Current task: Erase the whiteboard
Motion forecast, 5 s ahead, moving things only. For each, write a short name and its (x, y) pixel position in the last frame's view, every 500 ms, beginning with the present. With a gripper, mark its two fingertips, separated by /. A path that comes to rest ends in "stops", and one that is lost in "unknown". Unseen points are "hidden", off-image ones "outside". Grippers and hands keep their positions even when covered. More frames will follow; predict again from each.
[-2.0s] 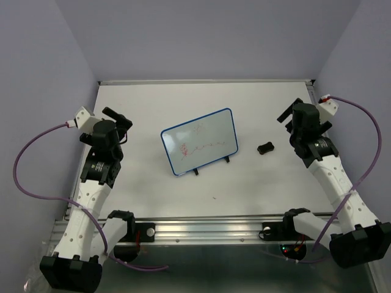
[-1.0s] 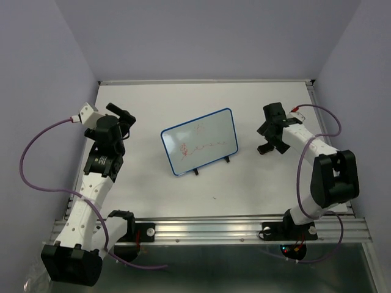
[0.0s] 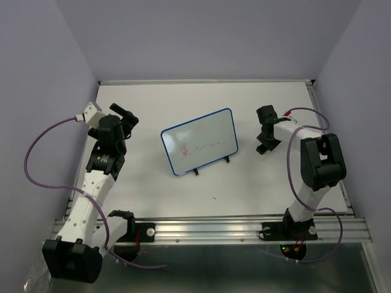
small black eraser: (264, 147) (264, 148) (244, 132) (212, 130) (203, 126) (195, 135) (203, 129) (201, 130) (199, 135) (211, 127) (202, 120)
robot's left gripper: (114, 128)/(129, 112) (115, 128)/(131, 113) (127, 126)/(144, 115) (141, 128)/(158, 119) (142, 129)/(160, 120) (139, 129)/(157, 120) (139, 129)/(158, 121) (141, 129)/(159, 122) (143, 130)/(162, 123) (141, 132)/(160, 125) (141, 134)/(159, 126)
robot's right gripper: (264, 142)/(270, 147) (263, 143)/(269, 147) (240, 130)/(246, 128) (207, 131)/(212, 127) (196, 127)/(202, 122) (190, 138)/(195, 133) (202, 127)/(208, 124) (196, 130)/(202, 125) (190, 146)/(195, 140) (207, 126)/(213, 123) (198, 120)/(203, 116)

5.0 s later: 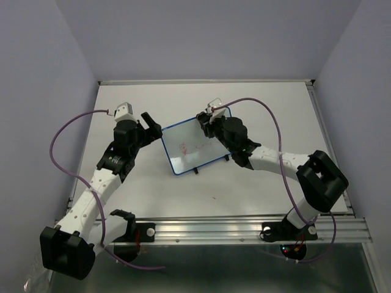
small black eraser: (202, 120) (190, 142) (200, 138) (206, 126) (202, 127) (205, 125) (203, 127) (202, 127) (200, 132) (189, 153) (190, 151)
robot's right gripper: (198, 120)/(203, 116) (187, 143)/(192, 139) (197, 137)/(203, 134) (202, 126)/(208, 122) (201, 125)/(207, 122) (199, 125)/(205, 121) (196, 128)/(201, 124) (203, 123)/(209, 121) (195, 132)/(201, 128) (186, 160)/(189, 154) (189, 148)/(194, 143)

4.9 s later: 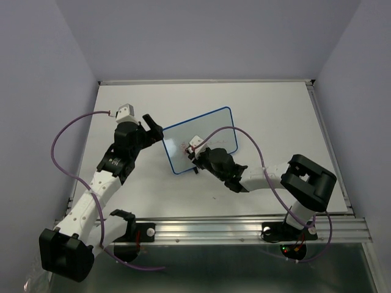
small black eraser: (191, 152) (186, 147) (182, 164) (183, 157) (183, 152) (180, 158) (181, 152) (181, 151) (179, 159) (183, 150) (186, 145)
robot's right gripper: (189, 153)/(193, 148) (185, 145)/(189, 140) (179, 165)/(182, 159) (184, 153)/(189, 148) (184, 142)/(189, 137) (180, 153)/(184, 148) (185, 146)/(190, 141) (181, 147)/(185, 142) (180, 154)/(184, 149) (190, 146)/(195, 142) (187, 146)/(191, 141)

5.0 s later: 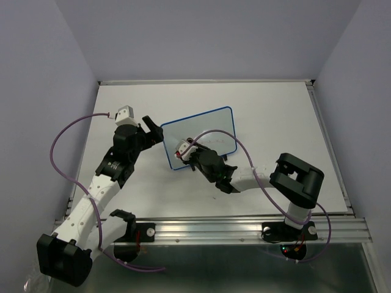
small black eraser: (187, 145) (179, 143) (177, 144) (177, 152) (179, 160) (182, 149) (185, 136) (185, 140) (183, 148) (183, 145) (185, 137)
robot's right gripper: (188, 146)/(191, 141) (178, 144)/(179, 138) (177, 145)/(176, 139) (178, 153)/(177, 147) (181, 162)/(179, 156) (182, 151)/(182, 145) (185, 136)/(187, 130) (183, 141)/(184, 135) (182, 149)/(182, 143) (184, 150)/(185, 144) (186, 135)/(188, 129)

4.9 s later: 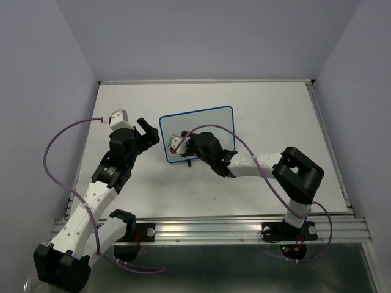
small black eraser: (185, 137) (186, 136) (184, 142) (185, 147) (184, 137) (181, 130) (176, 134) (174, 136) (180, 138) (186, 139) (197, 137)
robot's left gripper: (138, 137)/(156, 129) (138, 137)/(156, 129) (138, 137)/(156, 129) (138, 138)/(156, 129) (140, 133)/(158, 125) (138, 130)/(156, 120) (134, 129)/(151, 117) (132, 128)/(149, 116) stops
robot's right gripper: (185, 138)/(187, 132) (186, 132)/(189, 127) (184, 143)/(185, 137) (187, 149)/(187, 143) (184, 132)/(188, 127) (178, 128)/(184, 127) (172, 135)/(178, 133) (172, 134)/(178, 133) (178, 137)/(184, 136) (184, 139)/(190, 138) (194, 138)/(200, 137)

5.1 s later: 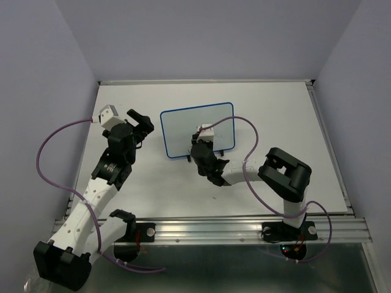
robot's left gripper: (131, 129)/(147, 117) (135, 127)/(152, 116) (148, 122)/(166, 115) (146, 120)/(164, 113) (146, 120)/(164, 113) stops
robot's right gripper: (197, 137)/(203, 136) (201, 135)/(207, 134) (188, 133)/(194, 131) (194, 134)/(200, 132) (205, 133)/(211, 133) (205, 132)/(211, 131) (193, 141)/(198, 138) (202, 136)/(208, 134) (197, 138)/(202, 135) (196, 136)/(201, 133) (206, 130)/(212, 128)

